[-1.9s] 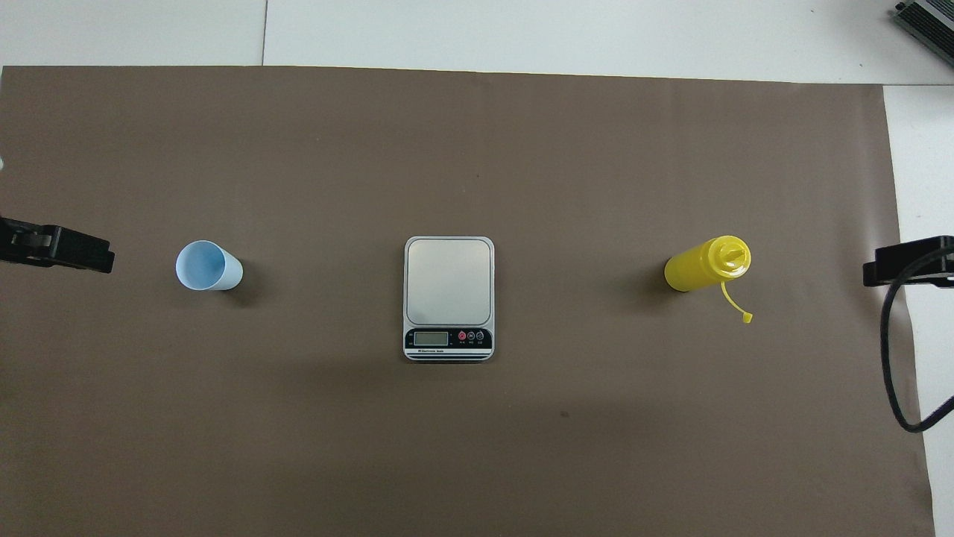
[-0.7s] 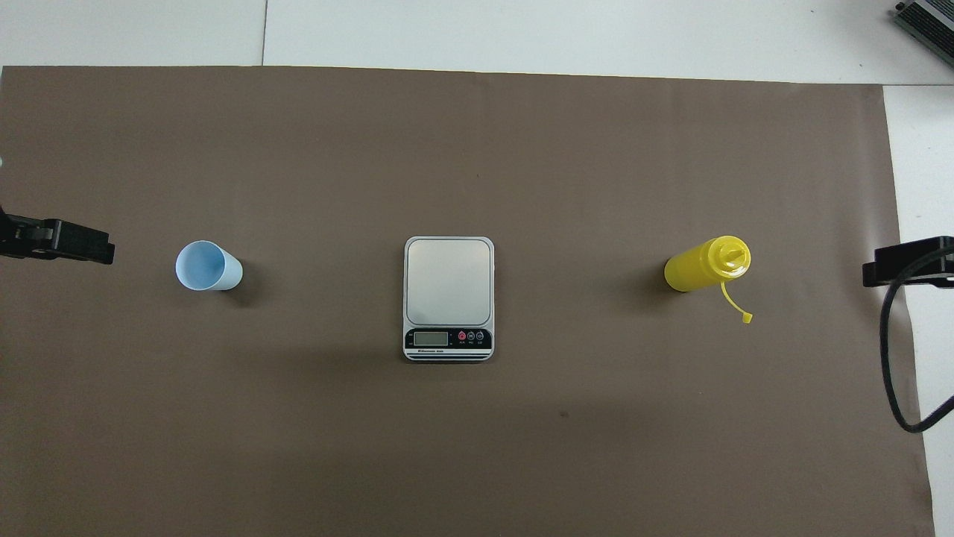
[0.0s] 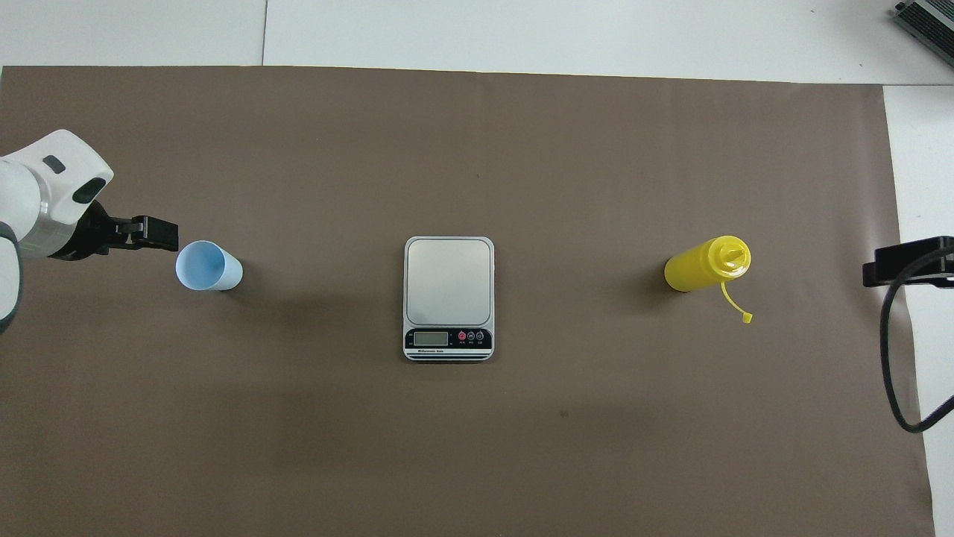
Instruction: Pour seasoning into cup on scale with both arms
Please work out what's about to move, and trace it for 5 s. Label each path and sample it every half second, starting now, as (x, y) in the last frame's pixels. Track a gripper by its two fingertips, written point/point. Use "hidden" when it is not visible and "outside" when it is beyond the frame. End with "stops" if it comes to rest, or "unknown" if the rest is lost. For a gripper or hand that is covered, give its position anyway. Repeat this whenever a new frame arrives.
light blue cup: (209, 267) (209, 267) (209, 267) (210, 262) (212, 240) (284, 213) (395, 248) (429, 264) (447, 273) stops
robot's left gripper: (168, 240)/(102, 245) (180, 257)/(120, 267) (204, 260)/(151, 276) (204, 265)/(179, 273) (193, 246)/(191, 247) (263, 218)/(261, 218) (377, 252)/(375, 252) (420, 270)/(418, 271) (429, 273)/(427, 273) (438, 267)/(409, 272) (357, 233)/(293, 239)

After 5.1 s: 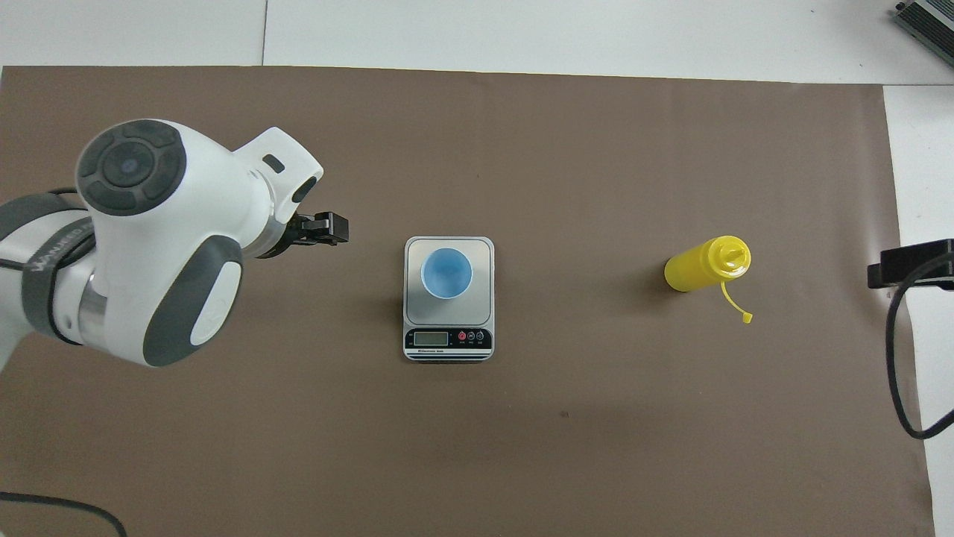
yellow squeeze bottle: (707, 264) (707, 264) (707, 264) (707, 264) (707, 264) (707, 264) (707, 264) (706, 267) (702, 270) (673, 253) (591, 230)
robot's left gripper: (333, 233)/(268, 238) (226, 253)/(153, 247) (167, 262)/(91, 257) (105, 267)/(25, 259) (96, 259)/(10, 255) stops
robot's right gripper: outside/(877, 277) outside/(880, 305) outside/(901, 284) (944, 280)/(879, 225) (852, 273)/(818, 209) (805, 280)/(782, 222) (754, 280)/(740, 227) (721, 295)/(708, 242) (705, 290)/(696, 253) (674, 268)/(667, 233) (586, 250)/(584, 217)

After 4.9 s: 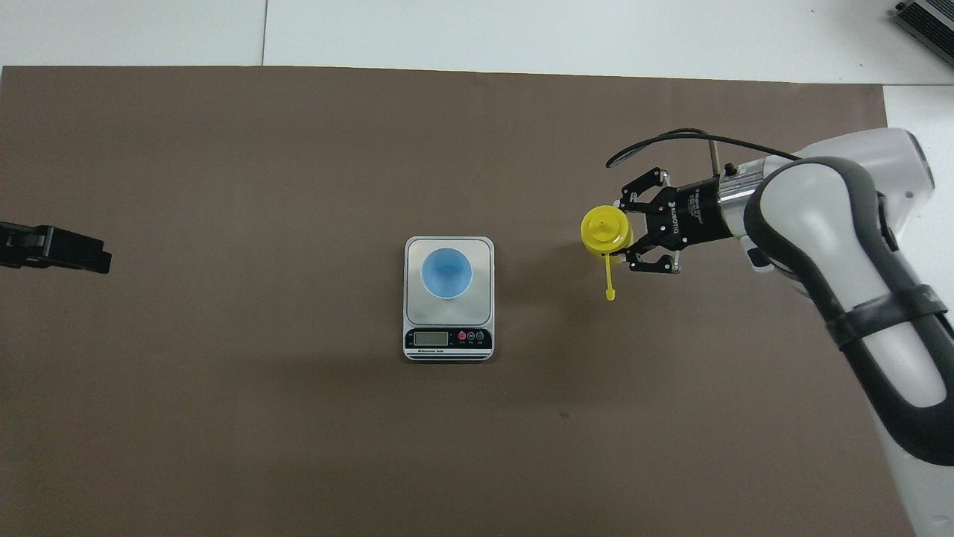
yellow squeeze bottle: (607, 231) (555, 233) (528, 243) (525, 235) (545, 212) (539, 207) (537, 200) (531, 203) (527, 207) (529, 208) (551, 208)
robot's right gripper: (601, 252)/(597, 219) (544, 254)/(543, 222) (526, 265)/(521, 232) (532, 252)/(520, 220) (532, 237)/(516, 208) (528, 236)/(510, 208) (529, 228)/(508, 200) (527, 229)/(507, 201) (518, 234)/(498, 206) (520, 234)/(501, 205) (529, 238)/(514, 207)

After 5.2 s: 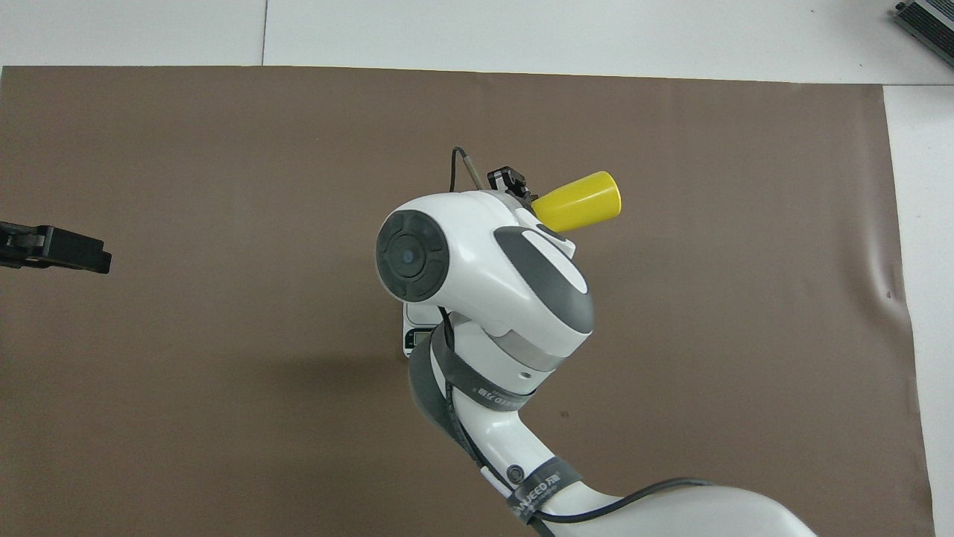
yellow squeeze bottle: (562, 207) (575, 201) (608, 188) (667, 192) (692, 219) (689, 248) (692, 258) stops
robot's right gripper: (543, 233)/(533, 199) (581, 222)/(580, 186) (612, 209)/(615, 173) (658, 210)/(659, 176) (680, 238)/(681, 205) (683, 263)/(683, 232) (703, 284)/(698, 228) (744, 297)/(736, 242) (787, 301)/(763, 243) (772, 314)/(727, 264) (796, 285)/(731, 265)

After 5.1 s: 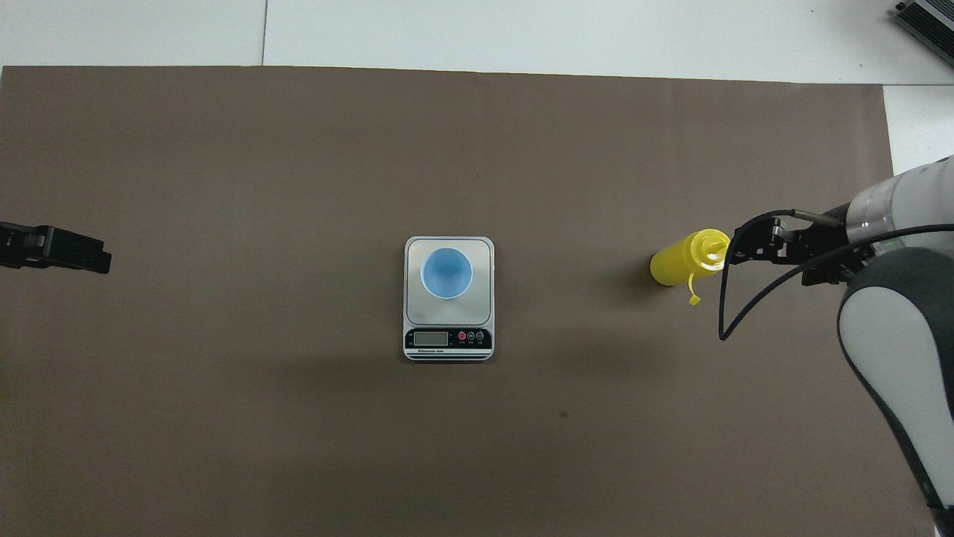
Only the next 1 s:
robot's right gripper: (803, 275)/(736, 256) (837, 255)/(757, 241) (834, 266)/(751, 257)

